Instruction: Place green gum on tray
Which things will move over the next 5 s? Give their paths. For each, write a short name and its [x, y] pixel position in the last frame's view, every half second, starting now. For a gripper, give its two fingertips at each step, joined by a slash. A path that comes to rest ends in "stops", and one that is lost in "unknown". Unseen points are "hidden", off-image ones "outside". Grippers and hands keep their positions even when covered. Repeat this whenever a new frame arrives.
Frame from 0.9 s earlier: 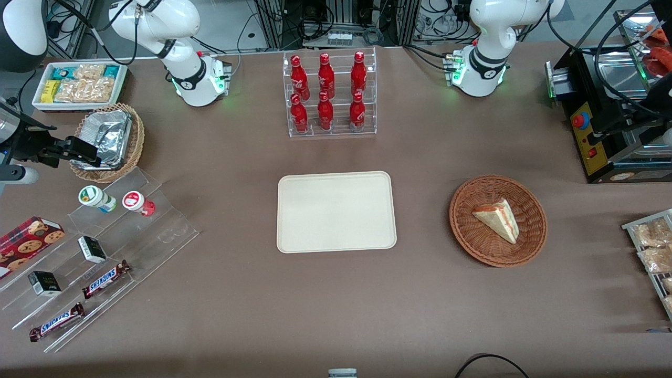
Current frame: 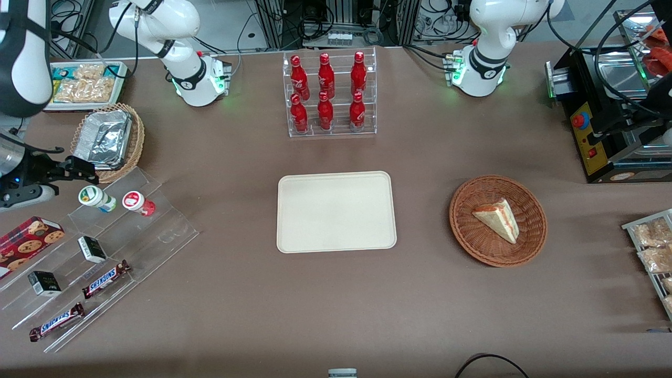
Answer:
white gum bottle with green label: [97, 197] [97, 197] [97, 197] [97, 197] [94, 197] [89, 197] [94, 196] [147, 195] [225, 193] hidden hidden
gripper: [60, 192]/[97, 182] [59, 201]/[92, 186] [67, 200]/[98, 183] [73, 202]/[103, 186] [77, 204]/[106, 188] [83, 204]/[102, 193] [72, 200]/[92, 187] [132, 198]/[152, 187] [215, 189]/[236, 183] [287, 195]/[305, 193] [318, 197]/[335, 196]

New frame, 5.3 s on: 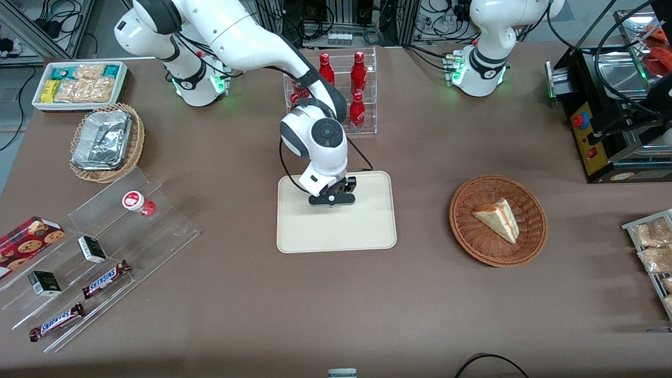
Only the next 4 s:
gripper: [325, 196]/[342, 195] [326, 198]/[342, 198] [325, 198]/[346, 197] [313, 199]/[342, 199] [259, 184]/[292, 182] [160, 179]/[195, 175] [92, 175]/[127, 170] [60, 167]/[96, 162] [59, 167]/[96, 162]

